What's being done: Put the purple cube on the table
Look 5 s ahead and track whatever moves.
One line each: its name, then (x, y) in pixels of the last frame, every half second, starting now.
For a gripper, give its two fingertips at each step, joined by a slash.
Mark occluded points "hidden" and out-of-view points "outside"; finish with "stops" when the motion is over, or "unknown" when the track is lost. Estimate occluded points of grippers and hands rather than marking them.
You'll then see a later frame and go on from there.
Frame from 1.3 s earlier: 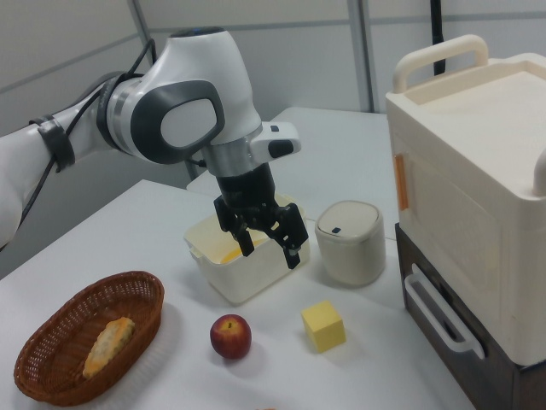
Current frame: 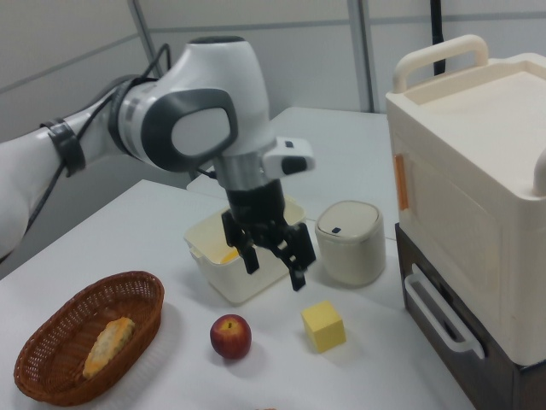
purple cube: hidden hidden hidden hidden hidden hidden hidden (299, 384) (296, 382) (290, 379) (285, 377)
gripper: (300, 290)/(258, 274) (332, 348)/(279, 328) outside/(313, 408) outside outside outside outside outside/(308, 402) (304, 345)/(264, 327) (301, 299)/(260, 284) (288, 275)/(247, 261)

